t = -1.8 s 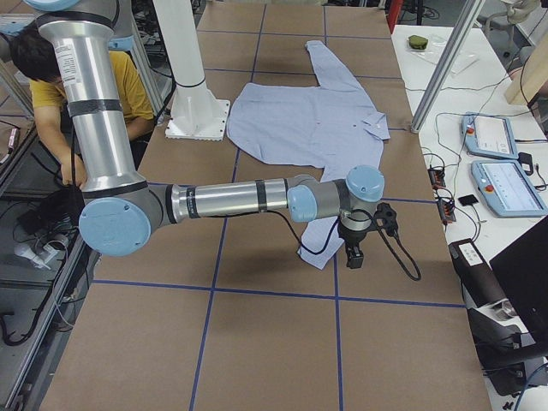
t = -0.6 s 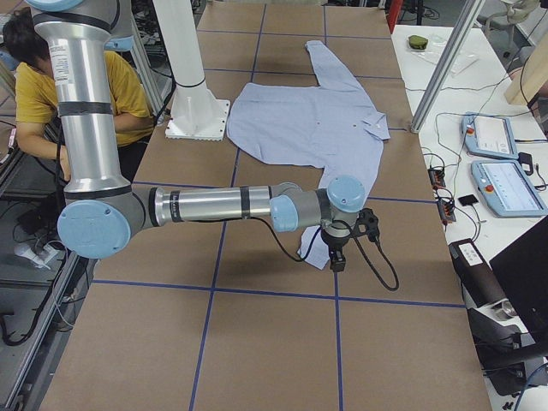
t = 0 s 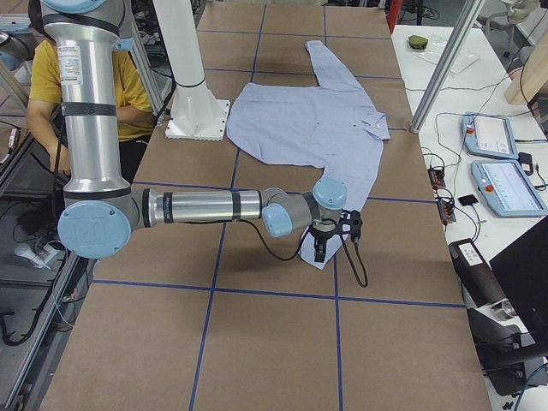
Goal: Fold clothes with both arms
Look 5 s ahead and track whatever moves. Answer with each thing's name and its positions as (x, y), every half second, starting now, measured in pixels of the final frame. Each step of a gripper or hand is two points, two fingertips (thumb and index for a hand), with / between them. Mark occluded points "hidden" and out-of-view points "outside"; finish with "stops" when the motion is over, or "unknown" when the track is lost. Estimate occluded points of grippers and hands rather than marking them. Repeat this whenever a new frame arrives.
light blue shirt: (315, 137) (315, 137) (315, 137) (315, 137) (315, 137) (315, 137) (315, 136) (314, 134) (313, 127) (311, 124) (310, 122)
green-handled reacher tool: hidden hidden hidden hidden hidden (129, 112) (145, 116) (160, 119) (163, 125) (108, 161) (93, 178)
hand on the left: (69, 169)/(68, 176) outside outside outside outside outside outside (79, 100)/(79, 109) (89, 95)/(87, 107) (89, 104)/(84, 113) (93, 115)/(88, 123)
hand on the right: outside outside outside outside outside (131, 112)/(126, 117) (138, 113)/(133, 120) (144, 114)/(139, 122) (142, 115)/(131, 122) (101, 142)/(95, 150) (92, 161)/(89, 171)
robot's right gripper: (318, 231)/(316, 256) (318, 228)/(308, 250) (318, 226)/(305, 246) (311, 233)/(298, 252) (307, 241)/(295, 256) (303, 247)/(299, 253) (305, 241)/(305, 241) (326, 203)/(326, 203) (340, 143)/(339, 143) (340, 107)/(339, 107) (335, 93)/(335, 93)

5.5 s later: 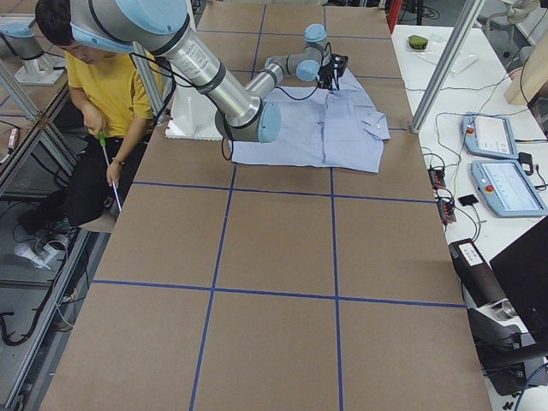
green-handled reacher tool: (112, 178) (114, 181) (115, 184) (116, 187) (116, 187) (116, 188) (113, 194) (111, 201) (109, 208) (108, 213) (104, 207)
hand on the left: (104, 129)/(98, 137) (102, 133)/(97, 141) (101, 137)/(96, 144) (100, 140)/(95, 148) (100, 141)/(95, 149) (101, 145)/(95, 152) (103, 155)/(97, 163) (105, 166)/(99, 174) (106, 176)/(100, 184) (106, 184)/(100, 193) (103, 182)/(96, 192)
robot's left gripper: outside outside outside (326, 22)/(326, 27) (313, 32)/(314, 37) (308, 41)/(310, 44) (308, 42)/(309, 45) (308, 44)/(308, 45) (315, 43)/(315, 43) (339, 54)/(339, 54) (334, 88)/(334, 88)
robot's right gripper: (330, 89)/(330, 89) (332, 83)/(329, 89) (335, 75)/(327, 90) (337, 103)/(328, 119) (329, 127)/(319, 144) (325, 129)/(315, 147) (325, 130)/(315, 148) (327, 129)/(317, 147) (330, 129)/(320, 147) (335, 141)/(326, 159) (337, 168)/(330, 188)

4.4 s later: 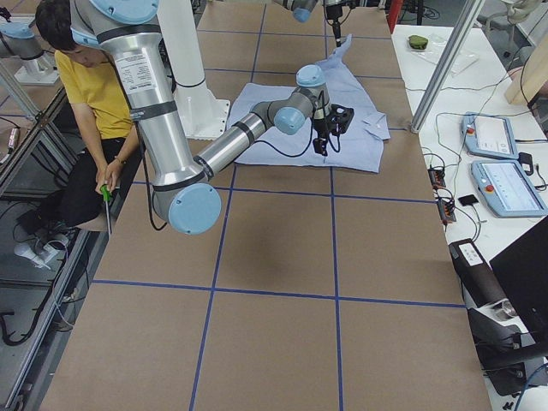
hand on the left: (106, 184)/(100, 193) (104, 183)/(97, 192) (97, 162)/(89, 169) (82, 102)/(75, 99) (73, 64)/(65, 57) (70, 63)/(61, 57) (69, 62)/(59, 57) (69, 62)/(60, 57) (70, 62)/(61, 57) stops
robot's left gripper: (339, 49)/(339, 49) (335, 85)/(335, 85) (334, 106)/(335, 106) (327, 115)/(329, 117) (316, 100)/(321, 100) (305, 79)/(306, 80) stops
robot's right gripper: (335, 138)/(326, 156) (337, 165)/(330, 185) (337, 180)/(331, 201) (337, 182)/(331, 203) (331, 172)/(323, 192) (296, 147)/(284, 164) (253, 143)/(240, 158) (241, 148)/(228, 160) (240, 152)/(228, 163) (240, 155)/(229, 164) (236, 159)/(235, 159)

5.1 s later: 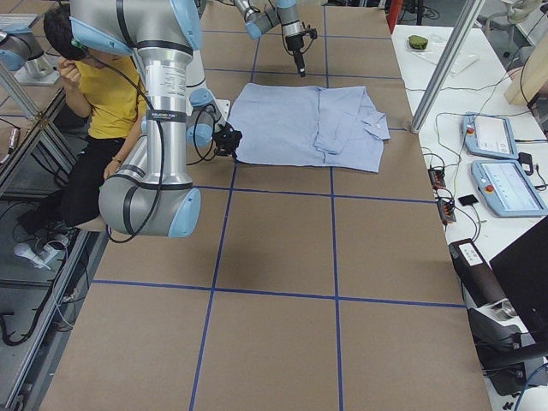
light blue shirt: (307, 128) (308, 128) (308, 128) (308, 128) (308, 128) (308, 128) (308, 127) (308, 127) (310, 126) (316, 124) (323, 123)
hand on the left: (73, 63)/(65, 58) (73, 66)/(66, 61) (77, 68)/(71, 63) (89, 67)/(83, 62) (90, 67)/(84, 62) (91, 67)/(85, 62) (95, 97)/(90, 97) (101, 140)/(97, 145) (107, 172)/(103, 181) stops
robot's left gripper: (302, 75)/(303, 78) (277, 80)/(280, 84) (261, 83)/(264, 88) (253, 85)/(257, 91) (252, 84)/(255, 90) (250, 82)/(253, 89) (247, 85)/(250, 90) (248, 86)/(249, 87) (248, 82)/(248, 82) (252, 68)/(252, 68) (282, 54)/(282, 54)
robot's right gripper: (236, 158)/(235, 158) (239, 155)/(239, 155) (241, 155)/(241, 155) (241, 155)/(241, 155) (241, 155)/(241, 155) (241, 155)/(241, 155) (241, 156)/(240, 156) (241, 157)/(241, 157) (242, 155)/(242, 155) (250, 137)/(250, 138) (278, 119)/(278, 119)

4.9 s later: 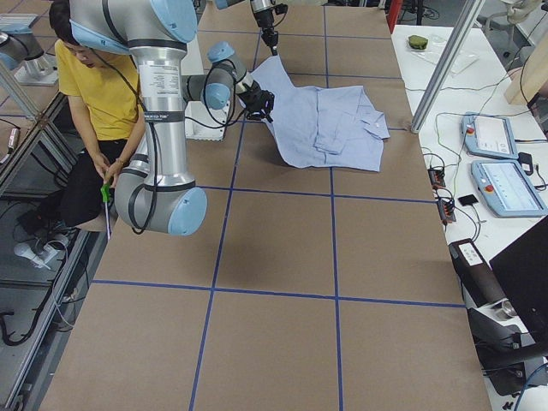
light blue shirt: (320, 122) (329, 124) (338, 125) (343, 126) stops
robot's left gripper: (274, 58)/(274, 58) (302, 51)/(302, 51) (322, 52)/(322, 52) (337, 56)/(337, 56) (347, 67)/(347, 67) (357, 76)/(357, 76) (368, 77)/(368, 77) (368, 76)/(376, 76) (368, 70)/(379, 71) (360, 60)/(369, 60) (358, 57)/(367, 57)
robot's right gripper: (269, 123)/(269, 124) (303, 115)/(303, 116) (330, 117)/(330, 117) (348, 124)/(347, 124) (359, 137)/(358, 138) (363, 148)/(363, 148) (370, 152)/(370, 152) (383, 151)/(372, 159) (383, 139)/(365, 153) (347, 141)/(330, 155) (329, 149)/(313, 162)

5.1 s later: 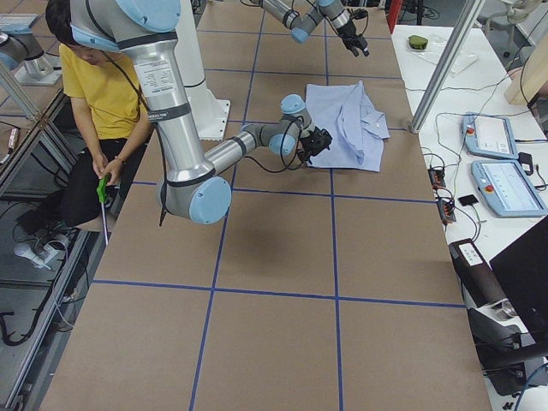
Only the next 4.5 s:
light blue shirt: (345, 128) (345, 128) (344, 128) (338, 129) (310, 133) (283, 137) stops
robot's left gripper: (358, 57)/(367, 57) (358, 57)/(367, 57) (358, 57)/(367, 57) (358, 57)/(367, 57) (346, 63)/(355, 63) (308, 80)/(315, 82) (298, 87)/(304, 90) (297, 91)/(301, 93) (296, 94)/(299, 95) (303, 94)/(303, 94)
robot's right gripper: (328, 151)/(311, 164) (322, 156)/(307, 168) (317, 160)/(308, 167) (297, 155)/(297, 155) (247, 138)/(247, 138) (220, 134)/(219, 134) (220, 130)/(216, 132) (244, 121)/(228, 128) (266, 117)/(247, 126) (286, 114)/(269, 125)

